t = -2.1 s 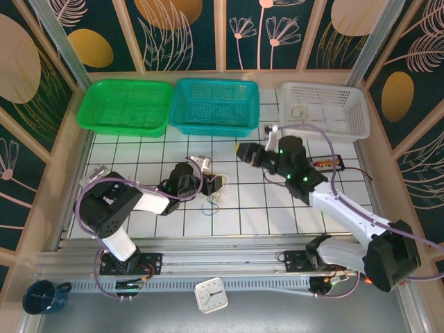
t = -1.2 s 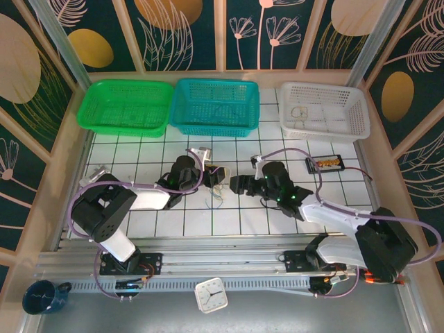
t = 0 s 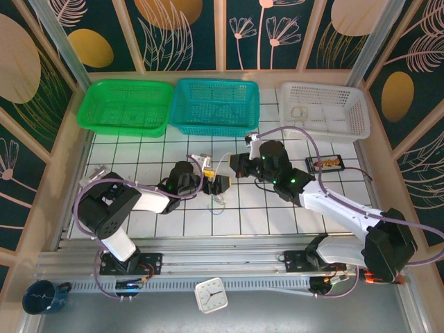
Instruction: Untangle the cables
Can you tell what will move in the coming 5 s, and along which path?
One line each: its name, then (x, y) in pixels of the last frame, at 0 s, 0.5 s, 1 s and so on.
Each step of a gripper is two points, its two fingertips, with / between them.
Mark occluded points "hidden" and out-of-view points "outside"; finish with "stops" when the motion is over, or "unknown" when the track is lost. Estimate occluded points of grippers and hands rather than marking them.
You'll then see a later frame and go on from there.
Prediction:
blue cable: (216, 205) (221, 208) (236, 195) (228, 185) (231, 184) (235, 180) (232, 177) (223, 178) (230, 185) stops
white cable: (220, 181) (224, 184) (234, 176) (228, 169) (227, 166) (233, 161) (236, 157) (231, 163) (236, 176) stops
yellow cable: (218, 198) (222, 199) (234, 189) (229, 180) (229, 177) (234, 173) (235, 169) (226, 173) (232, 180) stops
yellow cable: (218, 198) (223, 200) (235, 189) (230, 179) (230, 177) (235, 172) (236, 168) (226, 173) (233, 180) stops
robot's left gripper: (215, 174)/(230, 179) (219, 178)/(232, 186) (217, 180)/(230, 189) (217, 171)/(232, 179) (224, 174)/(232, 177) (224, 182)/(226, 183) (217, 184)/(223, 187) (216, 178)/(216, 178) (216, 152)/(217, 153) (212, 174)/(222, 178) (222, 187)/(233, 193)
robot's right gripper: (229, 158)/(230, 158) (230, 161)/(230, 161) (241, 150)/(241, 150) (228, 150)/(228, 150) (223, 144)/(224, 144) (236, 111)/(236, 111) (239, 122)/(239, 122) (247, 141)/(247, 142) (254, 176)/(254, 176) (252, 173)/(252, 173) (251, 170)/(251, 170)

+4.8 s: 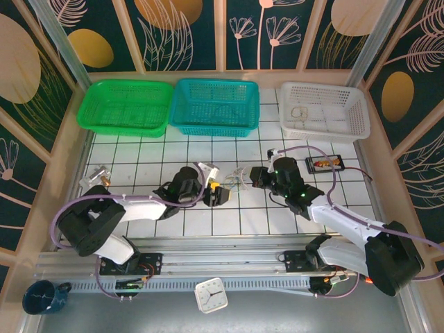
blue cable: (232, 183) (231, 185) (228, 179) (225, 174) (224, 169) (230, 168) (230, 170) (232, 166) (238, 155) (244, 144) (237, 138)
white cable: (239, 176) (239, 175) (235, 177) (230, 180) (229, 179) (234, 176) (231, 179) (232, 180) (236, 176) (248, 169) (238, 171)
yellow cable: (234, 179) (233, 180) (222, 192) (210, 203) (203, 210) stops
yellow cable: (236, 178) (235, 178) (231, 177) (227, 175) (227, 173) (234, 172) (234, 173) (233, 173) (238, 166) (247, 160) (238, 160)
robot's left gripper: (219, 185)/(230, 191) (224, 185)/(235, 191) (231, 188)/(231, 188) (235, 154)/(235, 154) (235, 144)/(235, 144) (236, 146)/(236, 146) (238, 149)/(238, 149) (241, 148)/(241, 148) (247, 138)/(247, 138) (242, 110)/(242, 110) (237, 94)/(237, 94)
robot's right gripper: (251, 171)/(251, 171) (251, 170)/(251, 170) (251, 170)/(251, 170) (255, 177)/(255, 177) (251, 185)/(255, 186) (250, 176)/(263, 177) (241, 177)/(256, 175) (234, 165)/(249, 161) (237, 159)/(243, 159) (246, 175)/(252, 176) (245, 179)/(253, 180)

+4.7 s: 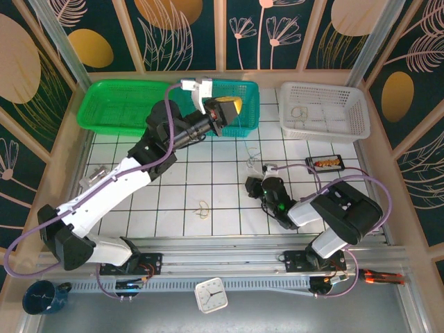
blue cable: (246, 139) (232, 138) (234, 142) (239, 138) (245, 121) (237, 92) (245, 125) (244, 127) (228, 107) (226, 106) (226, 111)
white cable: (253, 166) (229, 173) (225, 174) (239, 180) (244, 183) stops
yellow cable: (251, 158) (231, 161) (231, 162) (239, 164) (244, 153) (235, 121) (248, 178) (239, 223) stops
robot's left gripper: (239, 100)/(239, 100) (238, 103)/(238, 103) (242, 112)/(242, 112) (246, 112)/(246, 112) (248, 78)/(248, 78) (244, 60)/(244, 60) (247, 89)/(247, 89) (242, 88)/(242, 88) (228, 80)/(228, 80) (212, 76)/(230, 76) (206, 86)/(227, 86)
robot's right gripper: (249, 178)/(253, 178) (240, 178)/(251, 178) (233, 164)/(246, 161) (231, 145)/(239, 144) (245, 168)/(248, 168) (247, 171)/(252, 172) (238, 164)/(250, 163) (237, 166)/(249, 165) (246, 158)/(258, 158) (248, 155)/(260, 156) (231, 191)/(243, 189)

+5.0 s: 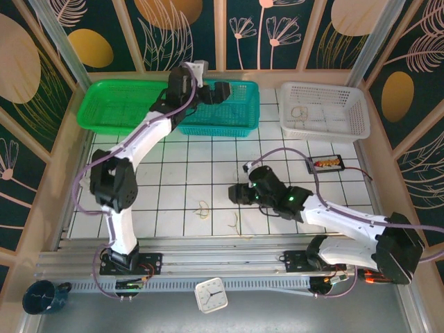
yellow cable: (203, 210) (203, 210) (203, 210) (203, 210) (203, 210) (203, 210) (203, 210) (203, 210) (204, 211) (206, 203) (217, 165)
yellow cable: (237, 225) (237, 225) (255, 196) (278, 157) (302, 118) (305, 113) stops
robot's left gripper: (206, 85)/(227, 86) (194, 109)/(214, 108) (190, 114)/(209, 114) (187, 133)/(204, 131) (187, 140)/(203, 137) (184, 141)/(201, 137) (162, 137)/(180, 130) (163, 139)/(181, 132) (164, 140)/(181, 133) (164, 141)/(181, 134) (181, 141)/(191, 136)
robot's right gripper: (231, 191)/(243, 188) (230, 214)/(243, 212) (230, 186)/(230, 186) (291, 108)/(292, 108) (309, 100)/(317, 106) (264, 112)/(275, 116) (208, 184)/(218, 181) (202, 210)/(210, 204) (203, 215)/(209, 211) (206, 211)/(206, 211) (219, 164)/(219, 164)

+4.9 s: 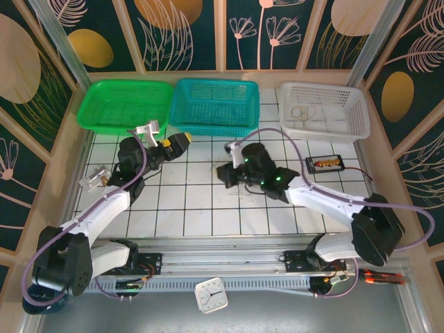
yellow cable: (216, 167) (220, 158) (220, 158) (221, 157) (227, 158) (222, 147) (220, 145) (220, 146) (230, 135) (286, 115) (307, 120)
robot's left gripper: (176, 140)/(189, 135) (204, 147)/(210, 144) (214, 151)/(218, 147) (219, 153)/(222, 151) (224, 151)/(224, 151) (219, 132)/(219, 132) (220, 135)/(220, 135) (220, 135)/(220, 135) (220, 135)/(222, 135) (216, 133)/(227, 131) (216, 135)/(227, 133)
robot's right gripper: (216, 171)/(216, 171) (222, 164)/(222, 164) (221, 164)/(221, 164) (222, 165)/(223, 165) (230, 165)/(230, 165) (234, 175)/(241, 173) (235, 149)/(244, 146) (224, 148)/(231, 146) (226, 142)/(226, 142) (297, 99)/(297, 99) (311, 99)/(318, 107)

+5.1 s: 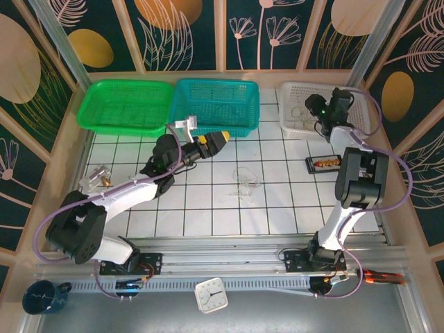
white cable: (246, 184) (246, 184) (246, 184) (239, 184) (230, 177) (228, 171) (230, 165) (233, 160) (230, 158) (225, 157) (223, 157)
robot's left gripper: (216, 136)/(227, 134) (209, 143)/(222, 139) (195, 147)/(208, 142) (194, 151)/(208, 147) (199, 162)/(212, 162) (207, 177)/(220, 175) (200, 170)/(215, 165) (203, 166)/(214, 161) (210, 170)/(219, 167) (217, 170)/(223, 168) (217, 171)/(220, 170)
robot's right gripper: (310, 100)/(316, 107) (255, 130)/(265, 134) (238, 182)/(251, 183) (248, 187)/(248, 187) (237, 172)/(237, 172) (238, 170)/(238, 170) (242, 155)/(242, 155) (242, 152)/(242, 152) (240, 149)/(241, 149) (234, 151)/(234, 151) (231, 151)/(231, 151)

